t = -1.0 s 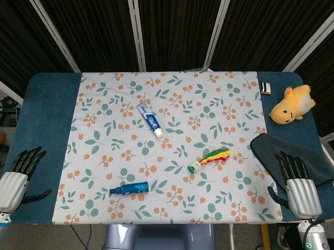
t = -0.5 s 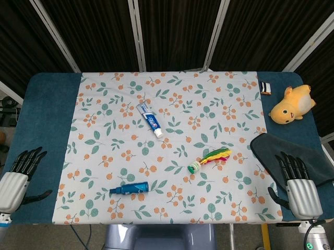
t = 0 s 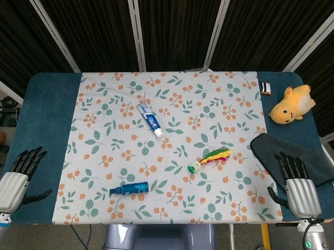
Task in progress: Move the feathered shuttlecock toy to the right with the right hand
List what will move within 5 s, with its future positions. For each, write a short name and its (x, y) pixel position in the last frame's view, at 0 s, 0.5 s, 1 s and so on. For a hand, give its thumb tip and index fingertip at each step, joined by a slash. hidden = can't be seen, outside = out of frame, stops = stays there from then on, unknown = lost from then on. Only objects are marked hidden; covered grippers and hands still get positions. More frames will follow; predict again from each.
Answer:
feathered shuttlecock toy: (210, 159) (210, 159) (210, 159) (210, 159) (210, 159) (210, 159) (210, 159) (209, 159) (209, 158) (218, 155) (231, 155)
right robot hand: (269, 187)/(275, 155) (257, 174)/(261, 152) (236, 163)/(236, 150) (230, 160)/(230, 150) (226, 160)/(227, 150) (223, 158)/(224, 150) (221, 158)/(222, 151) (221, 159)/(221, 152) (221, 157)/(221, 151) (228, 154)/(229, 148) (236, 154)/(238, 150)

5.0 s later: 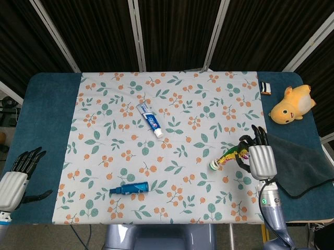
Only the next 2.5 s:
feathered shuttlecock toy: (231, 155) (239, 151) (249, 147) (247, 149) stops
right robot hand: (236, 154)/(238, 150) (244, 152)/(246, 148) (254, 149)/(256, 145) (252, 152)/(253, 137) (252, 156)/(253, 127) (255, 158)/(258, 130)

